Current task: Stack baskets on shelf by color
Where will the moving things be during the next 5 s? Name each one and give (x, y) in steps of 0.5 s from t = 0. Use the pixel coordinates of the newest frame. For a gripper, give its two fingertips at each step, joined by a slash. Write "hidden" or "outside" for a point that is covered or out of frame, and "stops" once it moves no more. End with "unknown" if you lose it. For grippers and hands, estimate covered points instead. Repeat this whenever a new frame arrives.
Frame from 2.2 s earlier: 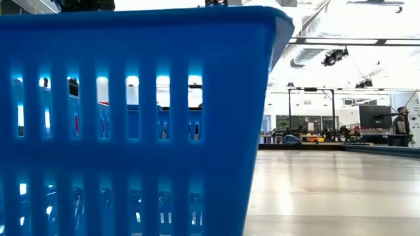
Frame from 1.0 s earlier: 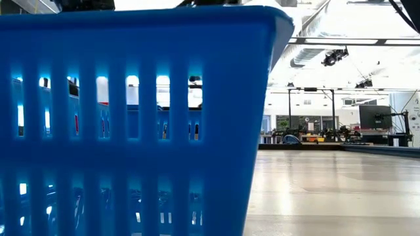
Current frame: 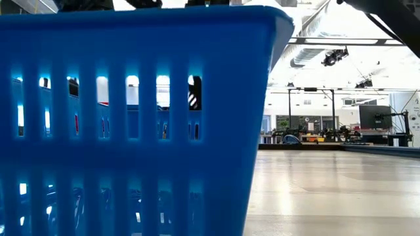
black plastic basket: (200, 97) (199, 108) hidden hidden hidden hidden hidden hidden hidden hidden (180, 82)
left gripper: (108, 59)/(112, 52) (108, 59)/(112, 52) (112, 58)/(117, 50) (116, 56)/(123, 48) (125, 56)/(133, 47) (137, 58)/(148, 50) (151, 69)/(164, 62) (163, 108)/(176, 102) (164, 114)/(172, 110) (164, 104)/(169, 101) (162, 71)/(167, 68)
right gripper: (207, 95)/(211, 97) (200, 105)/(210, 108) (204, 87)/(215, 90) (208, 69)/(221, 73) (217, 54)/(230, 59) (228, 42)/(241, 49) (236, 39)/(249, 47) stops

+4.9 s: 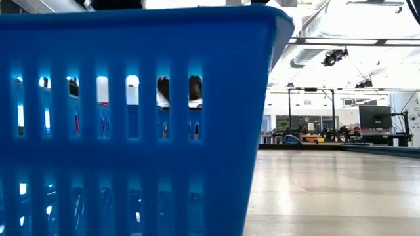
black plastic basket: (180, 82) hidden (184, 66) (184, 78) (185, 91) (186, 104) (186, 113) (186, 119) stops
left gripper: (163, 75)/(167, 72) (161, 52)/(165, 50) (167, 59)/(172, 56) (168, 73)/(172, 71) (168, 87)/(172, 85) (169, 97)/(173, 94) (168, 89)/(176, 82) (161, 76)/(170, 67) (144, 56)/(152, 46) (115, 56)/(121, 45) (112, 57)/(117, 43)

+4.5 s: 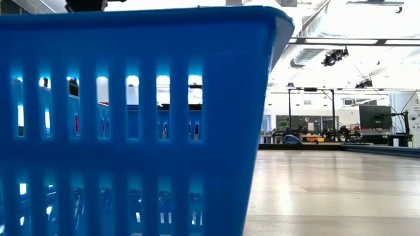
left gripper: (115, 56)/(121, 45) (112, 57)/(117, 43) (110, 58)/(114, 42) (110, 58)/(114, 41) (110, 58)/(113, 40) stops
right gripper: outside outside outside outside outside (210, 62)/(234, 66) (201, 79)/(228, 82) (194, 96)/(223, 100) (194, 118)/(221, 121) (197, 130)/(211, 132) (199, 127)/(207, 128)

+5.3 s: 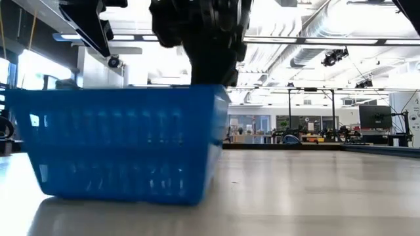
blue plastic basket: (123, 142) (140, 106) (148, 82) (152, 73) (147, 66) (143, 61) (138, 57) (126, 77) (139, 54) (149, 54) (148, 76)
left gripper: (110, 58)/(112, 37) (105, 56)/(114, 35) (96, 31)/(119, 16) (96, 28)/(121, 9) (83, 39)/(110, 48) (92, 53)/(109, 44) (96, 56)/(101, 50) (91, 61)/(96, 55) (113, 44)/(117, 39) (134, 49)/(137, 45) (136, 69)/(140, 66)
right gripper: (201, 121)/(209, 123) (196, 95)/(202, 96) (193, 73)/(199, 75) (196, 69)/(201, 71) (193, 67)/(199, 68) (189, 62)/(194, 64) (186, 60)/(192, 62) (181, 45)/(192, 56) (196, 10)/(205, 22) (201, 18)/(209, 27) (205, 29)/(213, 36)

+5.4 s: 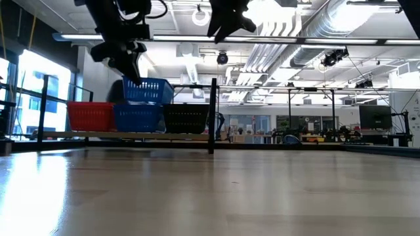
blue plastic basket: (148, 94) (146, 100) (144, 106) (142, 110) (140, 115) stops
left gripper: (138, 86)/(142, 83) (136, 90)/(140, 87) (135, 94)/(139, 91) (137, 82)/(139, 76) (139, 69)/(139, 61) (127, 55)/(126, 45) (108, 43)/(104, 31) (100, 38)/(95, 26) (104, 45)/(100, 34) (110, 56)/(105, 44) (113, 63)/(108, 51)
right gripper: (209, 37)/(216, 44) (209, 38)/(217, 45) (210, 39)/(217, 46) (209, 39)/(216, 45) (209, 38)/(216, 45) (208, 35)/(215, 42) (210, 45)/(217, 51) (220, 39)/(226, 48) (250, 22)/(253, 33) (289, 20)/(289, 32) (323, 24)/(320, 36)

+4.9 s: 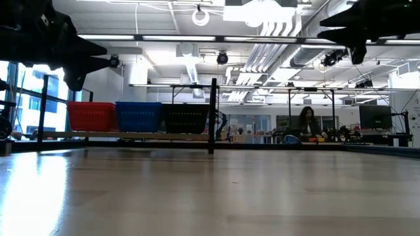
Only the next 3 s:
right gripper: (320, 24)/(317, 36) (326, 36)/(322, 47) (324, 56)/(320, 66) stops

